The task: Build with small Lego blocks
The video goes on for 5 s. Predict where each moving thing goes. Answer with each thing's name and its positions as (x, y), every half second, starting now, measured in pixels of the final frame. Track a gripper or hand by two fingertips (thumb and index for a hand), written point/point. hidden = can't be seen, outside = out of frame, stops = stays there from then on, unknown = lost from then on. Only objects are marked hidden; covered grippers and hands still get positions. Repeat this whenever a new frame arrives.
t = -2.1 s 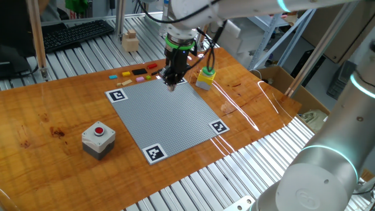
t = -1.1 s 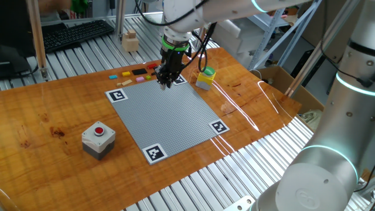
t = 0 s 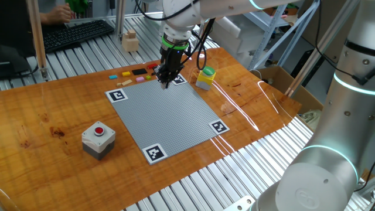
gripper: (163, 88)/(164, 88) (162, 89)/(166, 88) (162, 89)/(166, 88) (162, 89)/(166, 88) (160, 87)/(164, 86) (156, 81)/(159, 80) (152, 76)/(155, 75) (148, 76)/(152, 75) stops

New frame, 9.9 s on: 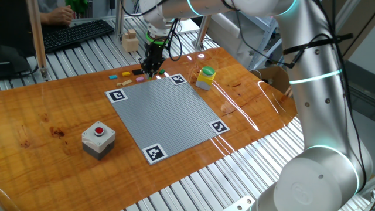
small lime green Lego brick: (149, 78) (150, 81) (150, 84) (149, 83) (149, 85) stops

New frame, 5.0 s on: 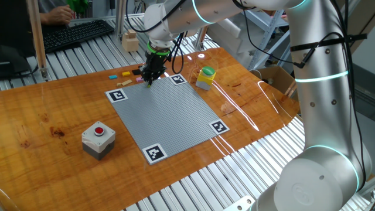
yellow Lego brick: (126, 74) (126, 74) (126, 74) (122, 54) (125, 71) stops
human hand: (69, 6)/(74, 14) (84, 45)/(99, 46) (121, 77)/(128, 74) (119, 57)/(123, 56) (116, 64)/(121, 61) (95, 18)/(102, 14) (74, 4)/(79, 1) (70, 7)/(73, 14) stops

